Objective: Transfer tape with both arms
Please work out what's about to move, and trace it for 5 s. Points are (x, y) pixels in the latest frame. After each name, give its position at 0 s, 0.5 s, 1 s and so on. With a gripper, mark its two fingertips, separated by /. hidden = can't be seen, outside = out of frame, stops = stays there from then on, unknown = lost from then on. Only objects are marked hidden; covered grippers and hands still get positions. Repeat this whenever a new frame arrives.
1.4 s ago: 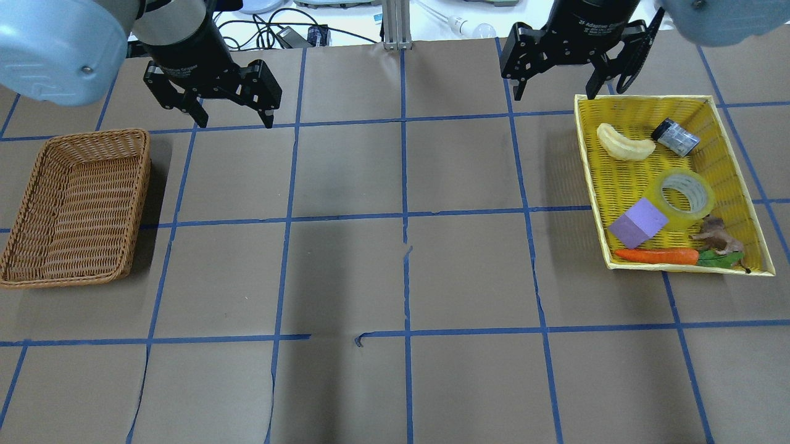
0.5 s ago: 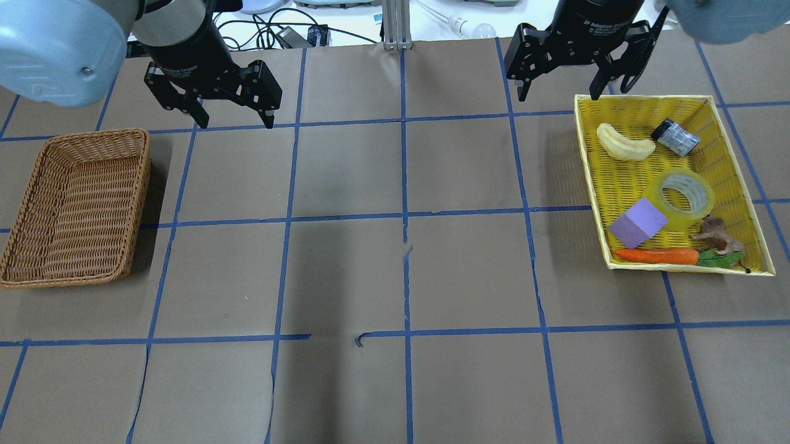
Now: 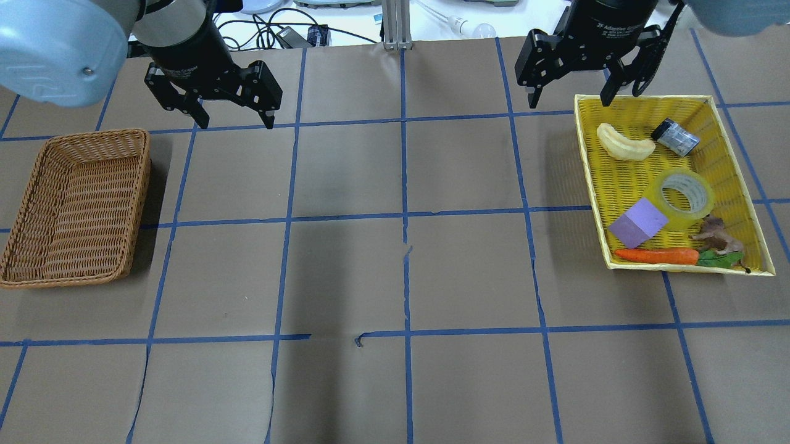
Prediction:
robot's left gripper: (209, 124)/(269, 123) (210, 125)/(269, 124) (210, 125)/(269, 124) (210, 129)/(269, 129) (210, 136)/(269, 135) (211, 136)/(270, 136) stops
robot's right gripper: (534, 103)/(601, 101) (534, 106)/(600, 104) (535, 106)/(601, 104) (544, 103)/(611, 102) (546, 102)/(612, 101) (580, 97)/(641, 88) (646, 106)/(695, 91) (676, 150)/(714, 129) (686, 178)/(714, 154) (680, 191)/(703, 171) (687, 188)/(693, 182)

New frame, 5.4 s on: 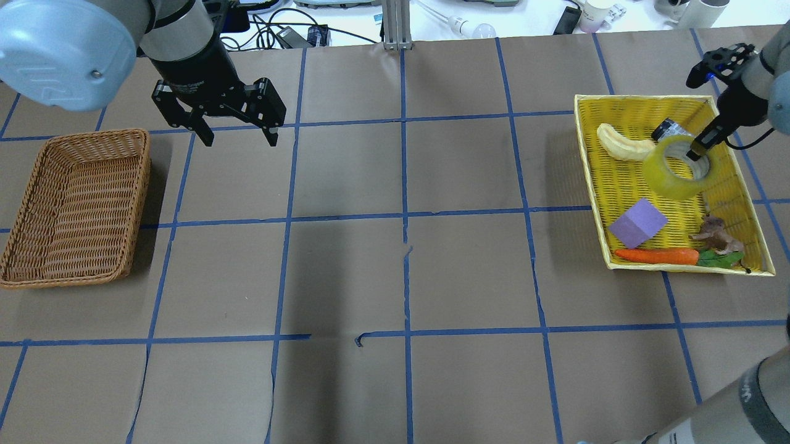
yellow tape roll: (679, 168) (603, 136) (485, 153) (424, 186) (408, 204) stops
robot's left gripper: (214, 142)/(273, 141) (213, 141)/(272, 141) (214, 142)/(272, 141) (213, 142)/(272, 141) (213, 143)/(272, 142) (214, 146)/(272, 145) (236, 139)/(293, 135) (317, 142)/(366, 133) (357, 180)/(401, 171) (360, 210)/(402, 203) (364, 212)/(401, 206)
robot's right gripper: (694, 154)/(700, 149) (622, 122)/(630, 116) (500, 143)/(510, 140) (436, 180)/(446, 179) (426, 199)/(437, 198) (412, 170)/(452, 165) (453, 133)/(508, 128) (516, 122)/(581, 117) (526, 119)/(591, 114) stops

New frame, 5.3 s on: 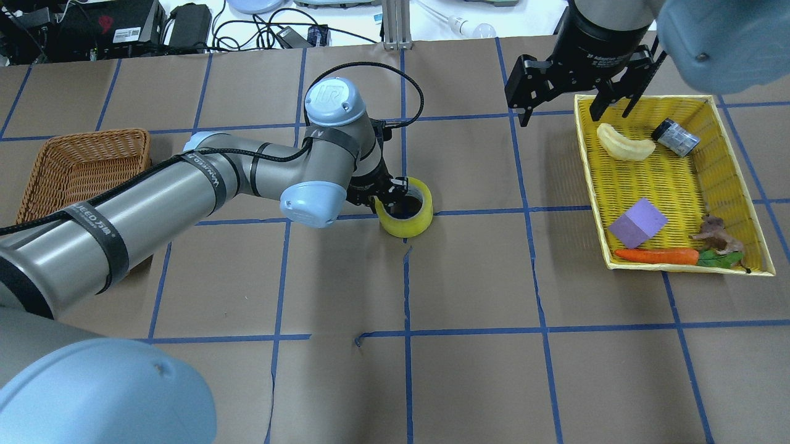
yellow tape roll: (404, 207) (359, 182) (272, 165) (155, 169) (59, 200) (74, 203) (92, 209) stops
robot's left gripper: (374, 209)/(390, 207) (339, 184)/(349, 183) (249, 161)/(259, 162) (127, 164)/(138, 166) (24, 195)/(35, 197) (45, 198)/(55, 199) (62, 201)/(72, 202) (36, 179)/(64, 184) (45, 148)/(94, 153) (128, 148)/(179, 146) (181, 147)/(238, 145)

